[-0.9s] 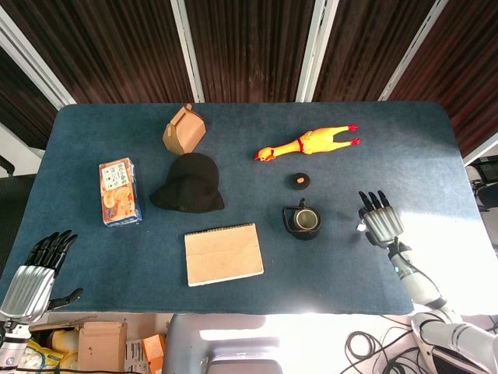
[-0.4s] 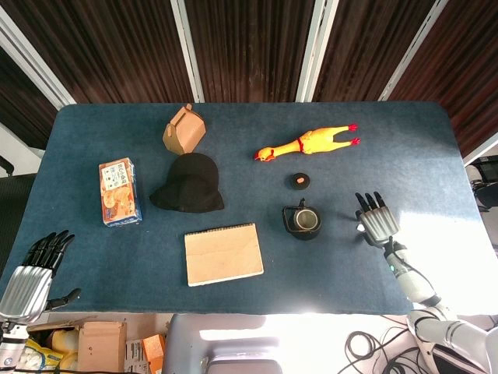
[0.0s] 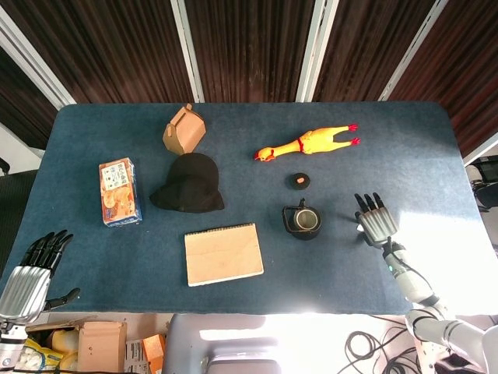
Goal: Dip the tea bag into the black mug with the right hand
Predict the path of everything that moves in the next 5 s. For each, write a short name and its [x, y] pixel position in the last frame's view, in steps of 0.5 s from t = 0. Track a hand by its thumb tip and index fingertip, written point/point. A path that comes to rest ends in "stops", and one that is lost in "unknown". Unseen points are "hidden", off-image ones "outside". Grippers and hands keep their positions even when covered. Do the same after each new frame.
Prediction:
white tea bag: [364, 228] [364, 228] [364, 228] [364, 223] [339, 237] [344, 216] [318, 219] [309, 218] stops
left robot hand: [79, 289]/[73, 235] [79, 289]/[72, 235] [79, 289]/[72, 235] [79, 289]/[72, 235] [79, 289]/[73, 235] [78, 288]/[71, 233] [75, 285]/[66, 230] stops
right robot hand: [360, 224]/[356, 215] [360, 225]/[357, 216] [360, 225]/[357, 216] [359, 219]/[357, 209] [360, 211]/[359, 200] [348, 203]/[346, 191] [332, 196]/[330, 183] [322, 194]/[319, 180] [318, 198]/[316, 184] [322, 210]/[319, 196] [331, 232]/[326, 219]

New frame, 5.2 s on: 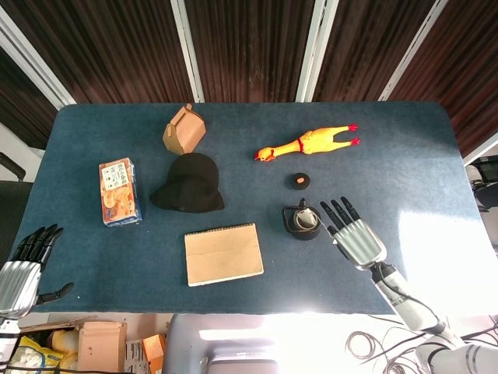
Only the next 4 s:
right robot hand: [335, 242]/[329, 229] [338, 243]/[327, 224] [326, 225]/[317, 208] [318, 231]/[308, 213] [315, 232]/[305, 218] [313, 232]/[303, 218] [319, 232]/[307, 216] [333, 231]/[321, 211] [411, 273]/[412, 231]

